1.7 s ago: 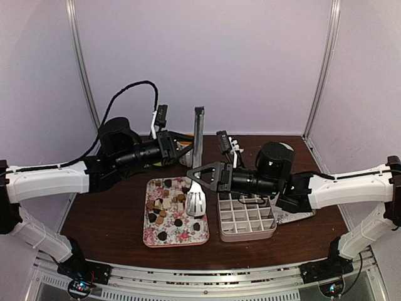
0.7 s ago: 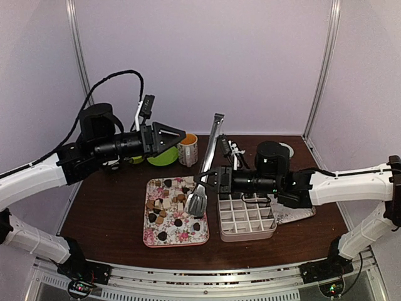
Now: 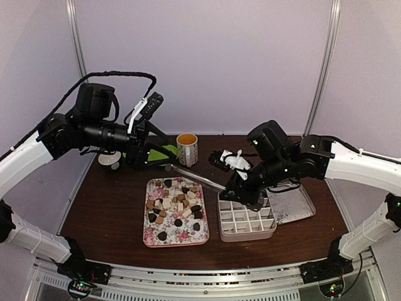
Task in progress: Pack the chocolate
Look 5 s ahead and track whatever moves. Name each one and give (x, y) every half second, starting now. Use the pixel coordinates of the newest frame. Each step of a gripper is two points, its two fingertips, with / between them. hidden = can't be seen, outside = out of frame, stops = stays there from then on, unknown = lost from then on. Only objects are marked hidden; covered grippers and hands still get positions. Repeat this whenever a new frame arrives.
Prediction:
metal tongs: (216, 187) (212, 192) (208, 197) (204, 201) (203, 200) (198, 197) (183, 191) (162, 181) (149, 176) (150, 191) (153, 194)
robot's left gripper: (171, 142)/(175, 159) (177, 164)/(178, 185) (187, 185)/(184, 205) (193, 192)/(192, 206) (195, 201)/(194, 205) (193, 198)/(193, 201) (173, 198)/(175, 202) (157, 177)/(160, 178) (148, 179)/(150, 180) (150, 192)/(152, 193) (152, 195)/(154, 196)
robot's right gripper: (221, 198)/(223, 192) (221, 205)/(222, 200) (213, 207)/(215, 201) (209, 209)/(210, 202) (210, 208)/(211, 201) (213, 202)/(219, 181) (244, 183)/(259, 167) (298, 152)/(323, 153) (306, 168)/(328, 170) (301, 164)/(322, 164) (301, 158)/(323, 159)

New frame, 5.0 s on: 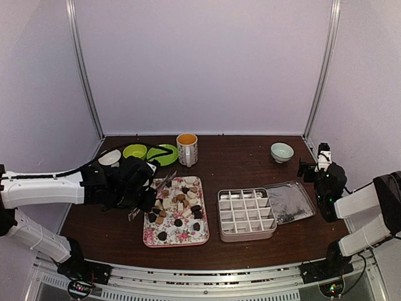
metal tongs: (153, 194) (153, 197) (155, 201) (158, 206) (160, 209) (158, 208) (152, 200) (148, 198) stops
robot's left gripper: (152, 195)/(154, 196) (151, 196)/(154, 197) (154, 205)/(157, 206) (157, 214)/(161, 216) (157, 214)/(163, 216) (157, 214)/(161, 216) (152, 198)/(156, 199) (144, 204)/(151, 206) (138, 204)/(147, 208) (141, 200)/(151, 204) (143, 202)/(152, 207)

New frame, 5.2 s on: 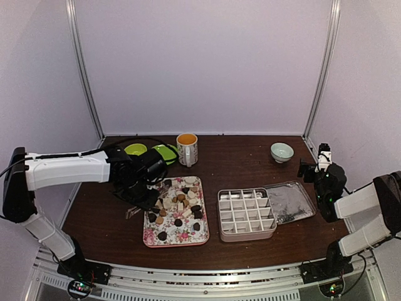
metal tongs: (147, 199) (155, 198) (178, 195) (193, 203) (197, 203) (197, 202) (182, 200) (171, 199) stops
light brown chocolate: (159, 184) (171, 182) (202, 178) (218, 188) (221, 188) (224, 197) stops
robot's left gripper: (144, 203)/(150, 206) (147, 196)/(150, 198) (177, 198)/(180, 200) (191, 206)/(195, 208) (195, 205)/(201, 207) (193, 203)/(201, 207) (177, 199)/(186, 203) (161, 197)/(171, 201) (158, 199)/(168, 203) (163, 200)/(172, 204) (165, 203)/(174, 207)

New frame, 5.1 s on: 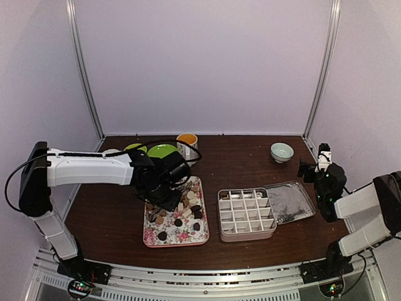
metal tongs: (170, 200) (174, 189) (173, 196) (171, 194) (172, 196) (172, 197) (171, 196) (169, 196) (169, 196) (170, 195) (174, 188)
dark chocolate piece: (187, 189) (189, 189) (189, 189) (189, 189) (189, 189) (189, 189) (187, 188) (186, 186) (186, 186) (187, 186) (193, 177)
robot's left gripper: (166, 202)/(173, 205) (169, 191)/(177, 195) (166, 195)/(176, 200) (164, 195)/(174, 200) (166, 197)/(175, 202) (166, 197)/(175, 202) (163, 197)/(173, 202) (160, 196)/(169, 202) (161, 195)/(171, 201) (163, 193)/(172, 199) (165, 191)/(170, 194)

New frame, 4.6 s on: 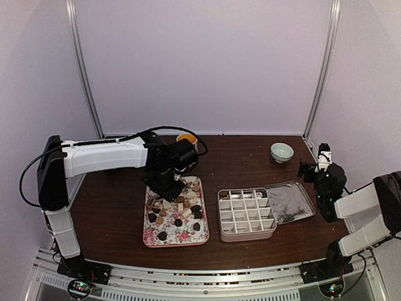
metal tongs: (170, 194) (175, 186) (190, 186) (209, 190) (214, 194) (205, 194) (189, 196) (180, 208) (173, 217) (170, 224) (170, 229)
dark chocolate piece: (187, 186) (195, 174) (212, 173) (235, 177) (238, 190) (237, 195) stops
robot's left gripper: (164, 193)/(172, 199) (165, 188)/(171, 192) (191, 186)/(197, 190) (209, 190)/(215, 194) (210, 196)/(217, 201) (207, 195)/(215, 201) (184, 195)/(193, 201) (174, 208)/(181, 214) (167, 217)/(174, 224) (163, 226)/(170, 234) (164, 228)/(172, 237)

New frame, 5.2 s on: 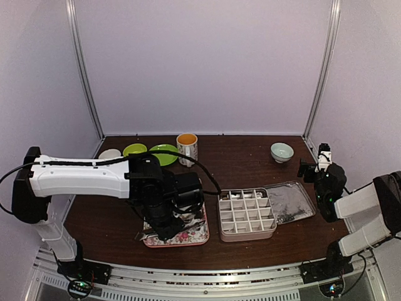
metal tongs: (170, 229) (170, 229) (172, 230) (173, 229) (180, 214) (203, 200) (224, 197) (226, 201) (225, 201) (215, 201) (184, 199)
round dark chocolate: (197, 226) (197, 226) (197, 226) (197, 225) (207, 205) (230, 188) (249, 182) (250, 188) (248, 196) stops
robot's left gripper: (164, 227)/(173, 237) (164, 228)/(173, 237) (165, 228)/(174, 237) (168, 230)/(175, 237) (167, 220)/(173, 226) (199, 198)/(206, 204) (221, 203)/(227, 208) (223, 201)/(230, 206) (220, 201)/(228, 208) (209, 200)/(218, 207) (173, 202)/(184, 209)

